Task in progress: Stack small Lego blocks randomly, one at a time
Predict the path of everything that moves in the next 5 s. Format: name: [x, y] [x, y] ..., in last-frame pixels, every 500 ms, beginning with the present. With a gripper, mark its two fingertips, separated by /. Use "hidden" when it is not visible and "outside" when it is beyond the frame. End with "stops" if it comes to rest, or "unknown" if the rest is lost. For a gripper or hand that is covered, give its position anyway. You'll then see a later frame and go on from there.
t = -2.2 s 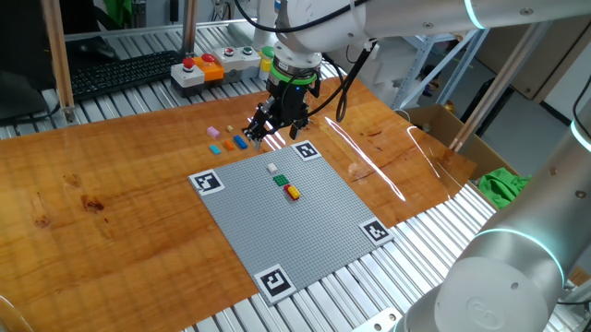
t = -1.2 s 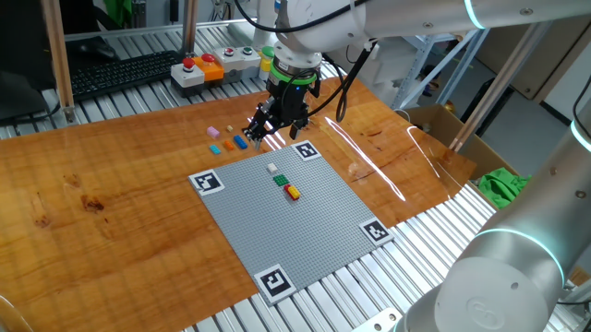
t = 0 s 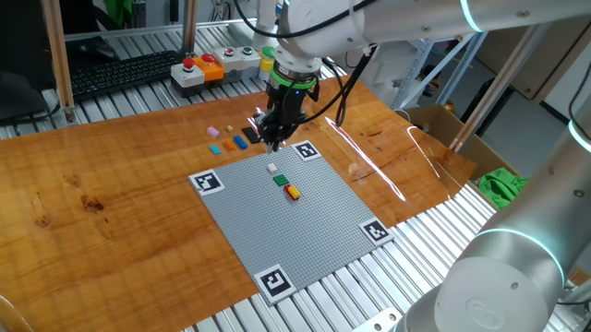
gripper: [265, 154]/[275, 150] [269, 154]/[269, 154] [268, 150]/[268, 150] [264, 146]/[264, 146] [261, 142]/[261, 142] [260, 138]/[260, 138] stops

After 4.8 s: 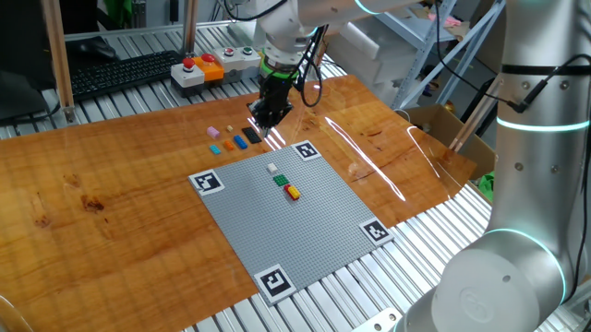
gripper: [262, 137]/[262, 137] [254, 137]/[261, 135] [246, 135]/[264, 130] [245, 135]/[262, 130] [247, 137]/[264, 132] [248, 141]/[265, 136] [249, 140]/[264, 136] [252, 140]/[262, 137] [253, 141]/[261, 139] [256, 143]/[264, 141] [254, 153]/[263, 150]

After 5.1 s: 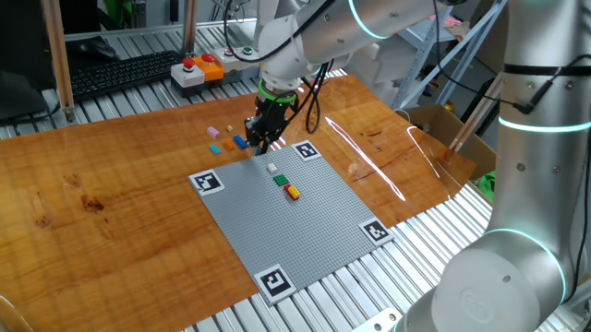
black Lego plate: [257, 147] [253, 151] [252, 155] [252, 155] [252, 155] [252, 155] [260, 164] [273, 180] [277, 186] [277, 190] [279, 194]
gripper: [254, 152]/[263, 150] [250, 160]/[259, 158] [249, 161]/[258, 159] [249, 162]/[259, 160] [250, 162]/[259, 160] [249, 162]/[259, 160] [260, 172]/[269, 170] [273, 187]/[282, 185] [276, 193]/[284, 190] [277, 197]/[286, 194] [280, 201]/[289, 198]

